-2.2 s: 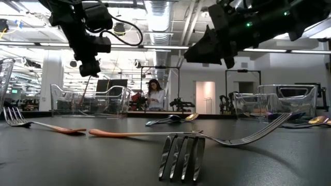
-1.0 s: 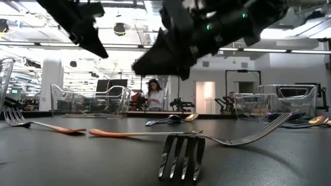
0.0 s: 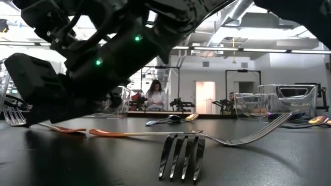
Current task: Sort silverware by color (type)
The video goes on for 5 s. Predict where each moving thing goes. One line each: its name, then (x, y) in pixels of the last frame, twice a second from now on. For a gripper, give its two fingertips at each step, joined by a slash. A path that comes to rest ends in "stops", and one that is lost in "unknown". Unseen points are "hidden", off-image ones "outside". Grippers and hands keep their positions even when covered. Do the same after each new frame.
orange-handled fork: (44, 124) (79, 120) (123, 108) (139, 79) (150, 52) (148, 49) (147, 49) (147, 48) (147, 50) (147, 55) (138, 62)
robot's left gripper: (83, 62)/(80, 61) (77, 61)/(75, 59) (67, 62)/(65, 59) (88, 57)/(86, 51) (118, 48)/(118, 39) (131, 39)/(131, 30) (133, 39)/(134, 30) (134, 37)/(133, 28) (135, 33)/(134, 22) (135, 31)/(136, 27) (131, 42)/(131, 42)
robot's right gripper: (34, 118)/(57, 117) (69, 135)/(71, 135) (123, 112)/(123, 111) (150, 77)/(150, 77) (144, 47)/(144, 47) (145, 48)/(145, 48) (145, 48)/(146, 48) (145, 45)/(145, 45) (145, 46)/(146, 46) (146, 51)/(147, 52) (144, 39)/(147, 42)

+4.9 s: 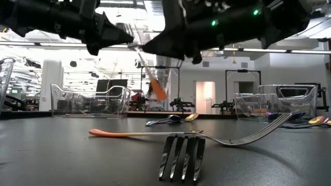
orange-handled fork: (142, 61) (94, 39) (54, 20) (44, 24) (65, 39) (86, 57) (90, 75) (91, 95) (92, 103) stops
robot's left gripper: (134, 39)/(134, 39) (109, 28)/(109, 28) outside outside (73, 25)/(73, 25) (75, 46)/(75, 46) (85, 64)/(87, 63) (87, 73)/(94, 73) (108, 62)/(113, 58) (121, 70)/(124, 67) (131, 64)/(135, 60)
robot's right gripper: (144, 48)/(147, 50) (154, 2)/(156, 5) (160, 32)/(162, 35) (165, 49)/(167, 51) (168, 64)/(170, 65) (171, 73)/(173, 74) (182, 74)/(184, 75) (187, 87)/(190, 87) (216, 108)/(218, 107) (312, 124)/(312, 122) outside

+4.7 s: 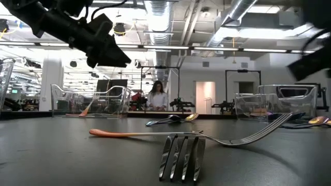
dark metal fork: hidden hidden hidden hidden hidden hidden hidden hidden hidden (267, 62) (214, 48)
robot's left gripper: (127, 66)/(130, 62) (130, 66)/(134, 63) (128, 66)/(134, 64) (124, 73)/(129, 72) (119, 76)/(125, 76) (117, 77)/(123, 77) (116, 78)/(123, 78) (117, 79)/(123, 78) (131, 68)/(135, 62) (153, 33)/(153, 21) (193, 31)/(196, 21)
robot's right gripper: outside outside outside outside outside outside outside outside outside (256, 57)/(256, 58) (205, 44)/(205, 44)

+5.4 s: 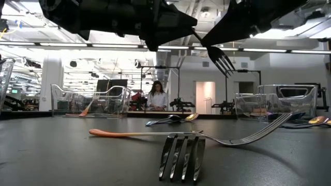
orange-handled fork: (92, 103) (92, 103) (92, 103) (92, 103) (92, 103) (92, 103) (92, 103) (91, 104) (90, 104) (89, 109) (89, 112)
dark metal fork: (206, 45) (173, 47) (126, 52) hidden hidden hidden hidden hidden hidden hidden hidden
robot's left gripper: (194, 30)/(196, 24) (189, 40)/(189, 40) (92, 7)/(92, 7) outside outside outside (68, 53)/(74, 50) (90, 79)/(97, 80) (83, 103)/(91, 105) (88, 108)/(95, 110) (98, 91)/(98, 91)
robot's right gripper: (203, 42)/(203, 42) (201, 42)/(201, 42) (188, 56)/(193, 57) (182, 71)/(186, 72) (185, 75)/(190, 75) (190, 80)/(194, 80) (202, 102)/(206, 100) (204, 110)/(208, 110) stops

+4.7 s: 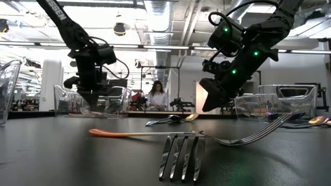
iridescent spoon: (176, 119) (176, 119) (176, 119) (176, 119) (175, 119) (169, 120) (168, 120) (173, 116) (214, 92) (253, 75) (280, 89)
iridescent spoon: (163, 120) (163, 120) (163, 120) (163, 120) (163, 120) (163, 120) (161, 120) (157, 120) (147, 120) (138, 119) (138, 119)
robot's left gripper: (92, 105)/(94, 106) (105, 81)/(105, 81) (120, 77)/(121, 77) (126, 70)/(127, 70) (123, 81)/(124, 79) (120, 83)/(124, 80) (119, 81)/(124, 78) (119, 82)/(124, 78) (116, 83)/(121, 80) (117, 79)/(124, 76) (123, 87)/(130, 85)
robot's right gripper: (203, 111)/(207, 110) (202, 110)/(206, 109) (197, 108)/(200, 107) (195, 105)/(199, 107) (195, 116)/(202, 120) (192, 117)/(192, 117) (184, 112)/(190, 116) (178, 120)/(180, 122) (210, 77)/(210, 77) (257, 49)/(257, 49) (262, 65)/(269, 59)

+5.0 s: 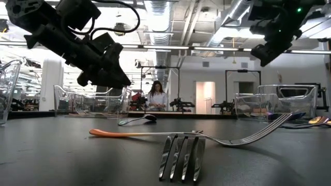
iridescent spoon: (280, 89) (288, 105) stops
iridescent spoon: (138, 119) (138, 119) (138, 119) (138, 119) (134, 114) (146, 91) (158, 70) (159, 70) (221, 70) (243, 85) (266, 101)
robot's left gripper: (123, 87)/(130, 85) (126, 87)/(133, 84) (128, 87)/(134, 84) (144, 111)/(151, 111) (142, 122)/(144, 122) (163, 92)/(163, 92) (173, 68)/(173, 68) (173, 68)/(173, 68) (155, 81)/(159, 84) (148, 93)/(153, 96) (149, 93)/(154, 95)
robot's right gripper: (262, 65)/(269, 59) (248, 66)/(252, 63) (214, 73)/(218, 75) (217, 57)/(221, 60) (221, 60)/(226, 62) (204, 61)/(209, 67) (190, 53)/(191, 66) (183, 58)/(182, 60) (226, 62)/(226, 62) (267, 66)/(268, 65) (275, 77)/(288, 75)

